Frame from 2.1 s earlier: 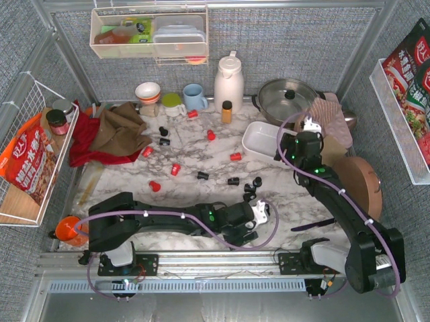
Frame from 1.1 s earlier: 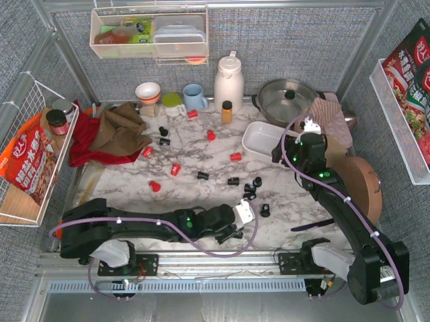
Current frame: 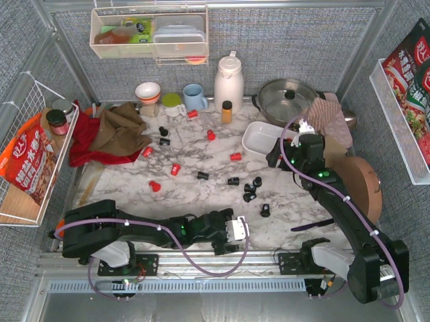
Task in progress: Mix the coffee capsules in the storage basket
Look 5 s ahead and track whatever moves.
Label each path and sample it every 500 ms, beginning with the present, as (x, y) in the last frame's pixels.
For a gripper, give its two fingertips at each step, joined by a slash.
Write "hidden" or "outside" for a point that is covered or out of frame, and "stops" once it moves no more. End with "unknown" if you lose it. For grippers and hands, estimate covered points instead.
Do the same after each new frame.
black coffee capsule: hidden hidden hidden (233, 174) (235, 174) (237, 172) (241, 169) hidden hidden hidden hidden
robot's left gripper: (230, 221)/(235, 245) (235, 228)/(237, 244) (234, 228)/(236, 238) (226, 185)/(232, 193) (236, 164)/(243, 172) (238, 163)/(246, 171) (228, 160)/(246, 179) (239, 173)/(254, 193) (242, 175)/(257, 191) (241, 187)/(252, 200) (247, 190)/(256, 200)
robot's right gripper: (267, 155)/(284, 157) (266, 156)/(282, 157) (266, 156)/(282, 157) (248, 164)/(262, 163) (235, 168)/(246, 162) (235, 168)/(240, 165) (240, 164)/(244, 163) (274, 148)/(280, 149) (277, 138)/(296, 141) (274, 151)/(293, 155) (273, 155)/(291, 158)

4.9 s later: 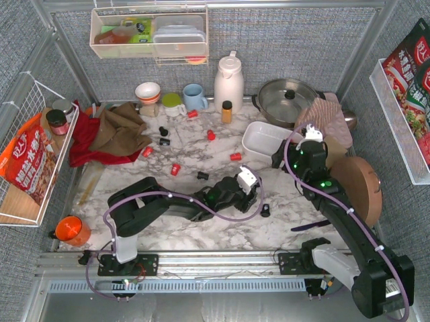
robot's left gripper: (247, 189)/(257, 199) (251, 193)/(259, 202) (251, 197)/(258, 204) (244, 195)/(251, 201) (234, 189)/(240, 196) (240, 171)/(247, 179) (241, 169)/(248, 178) (231, 165)/(249, 184) (223, 168)/(242, 183) (220, 167)/(241, 177) (227, 173)/(246, 177)
robot's right gripper: (273, 155)/(291, 158) (272, 155)/(290, 158) (271, 156)/(289, 159) (271, 156)/(289, 159) (257, 161)/(272, 161) (236, 174)/(248, 171) (237, 173)/(242, 172) (239, 169)/(243, 169) (272, 147)/(278, 147) (273, 138)/(292, 141) (271, 150)/(290, 154)

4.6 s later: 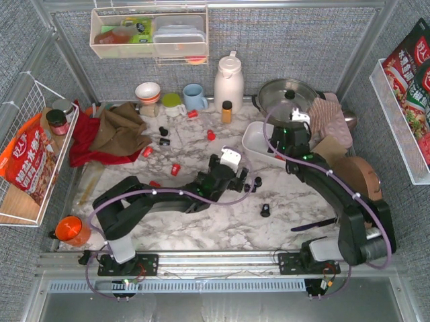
black coffee capsule: hidden hidden hidden hidden (241, 185) hidden hidden hidden hidden hidden (277, 141)
robot's left gripper: (222, 166)/(243, 174) (226, 176)/(243, 179) (229, 180)/(239, 180) (226, 177)/(237, 181) (239, 182)/(246, 192) (238, 180)/(245, 190) (239, 180)/(246, 191) (221, 173)/(241, 188) (227, 169)/(249, 178) (244, 172)/(265, 180) (241, 186)/(258, 190)
robot's right gripper: (273, 142)/(292, 145) (271, 151)/(289, 154) (269, 153)/(287, 156) (257, 156)/(273, 156) (238, 173)/(246, 170) (237, 184)/(244, 180) (235, 187)/(239, 184) (254, 165)/(259, 163) (279, 132)/(292, 134) (278, 135)/(297, 139) (276, 150)/(295, 154)

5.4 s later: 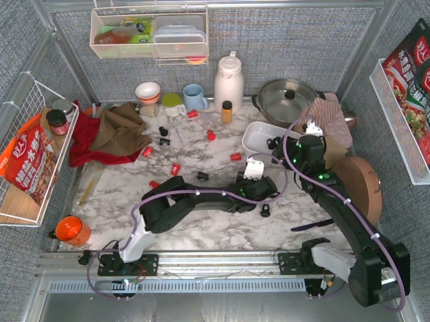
robot's left gripper: (241, 185)/(253, 187) (236, 182)/(247, 185) (231, 179)/(241, 186) (226, 182)/(235, 192) (228, 179)/(237, 188) (221, 172)/(240, 189) (210, 168)/(233, 176) (234, 165)/(257, 171) (246, 168)/(265, 174) (251, 175)/(264, 179) (253, 178)/(259, 179)
robot's right gripper: (274, 151)/(292, 156) (268, 153)/(285, 156) (244, 166)/(259, 163) (232, 179)/(244, 172) (226, 188)/(234, 181) (228, 184)/(232, 181) (271, 146)/(278, 146) (275, 136)/(294, 139) (279, 147)/(299, 152) (278, 148)/(297, 153) (275, 149)/(294, 154)

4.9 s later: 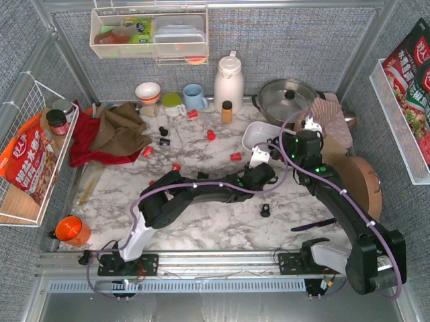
black coffee capsule: hidden hidden (239, 184) (237, 183) (237, 184) (240, 181) hidden (273, 152) stops
robot's left gripper: (254, 178)/(261, 180) (240, 174)/(246, 176) (236, 180)/(241, 186) (238, 179)/(243, 184) (237, 178)/(242, 184) (228, 170)/(246, 189) (231, 174)/(250, 190) (244, 173)/(264, 183) (260, 192)/(277, 199) (258, 206)/(272, 211) (255, 205)/(264, 209)
robot's right gripper: (276, 148)/(295, 153) (269, 151)/(287, 155) (239, 171)/(253, 169) (234, 181)/(246, 175) (233, 184)/(241, 179) (237, 180)/(245, 176) (275, 143)/(287, 144) (276, 136)/(295, 139) (283, 157)/(302, 162) stops

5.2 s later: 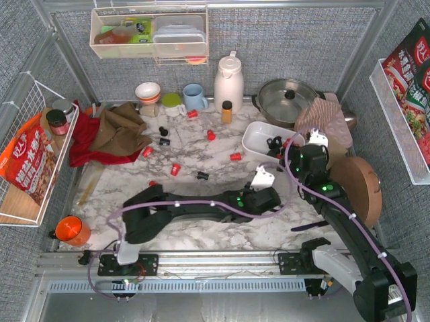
black coffee capsule: hidden hidden (230, 177) (229, 177) (228, 177) (244, 168) hidden (255, 135) (260, 134) stops
robot's left gripper: (250, 200)/(259, 204) (230, 179)/(239, 185) (225, 172)/(233, 178) (226, 171)/(234, 177) (227, 169)/(236, 177) (215, 164)/(236, 178) (203, 166)/(226, 173) (194, 168)/(218, 171) (187, 173)/(209, 172) (192, 173)/(212, 174) (197, 175)/(207, 175)
robot's right gripper: (281, 158)/(301, 163) (258, 160)/(275, 160) (234, 172)/(244, 167) (227, 176)/(235, 170) (227, 175)/(231, 172) (232, 170)/(236, 169) (267, 147)/(273, 147) (258, 125)/(276, 126) (260, 159)/(277, 160) stops

